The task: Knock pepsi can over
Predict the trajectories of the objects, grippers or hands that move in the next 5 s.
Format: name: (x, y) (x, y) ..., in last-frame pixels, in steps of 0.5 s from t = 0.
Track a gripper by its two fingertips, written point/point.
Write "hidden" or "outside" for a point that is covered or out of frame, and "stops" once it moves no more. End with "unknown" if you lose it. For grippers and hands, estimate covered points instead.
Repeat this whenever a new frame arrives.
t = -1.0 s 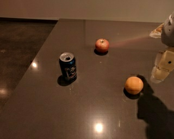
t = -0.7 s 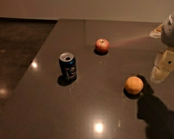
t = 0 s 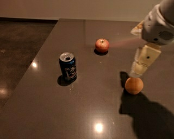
blue pepsi can: (68, 67) (68, 67) (68, 67) (68, 67) (68, 67) (70, 65) (78, 62) (84, 60) (88, 64) (87, 65) (87, 67)
robot gripper: (133, 76)/(131, 33) (108, 75)/(109, 34) (82, 78)/(86, 41) (67, 83)/(73, 46) (63, 79)/(68, 53) (65, 73)/(68, 57) (73, 68)/(75, 55) (80, 67)/(81, 54) (84, 71)/(85, 56) (85, 74)/(86, 57) (86, 78)/(86, 58)

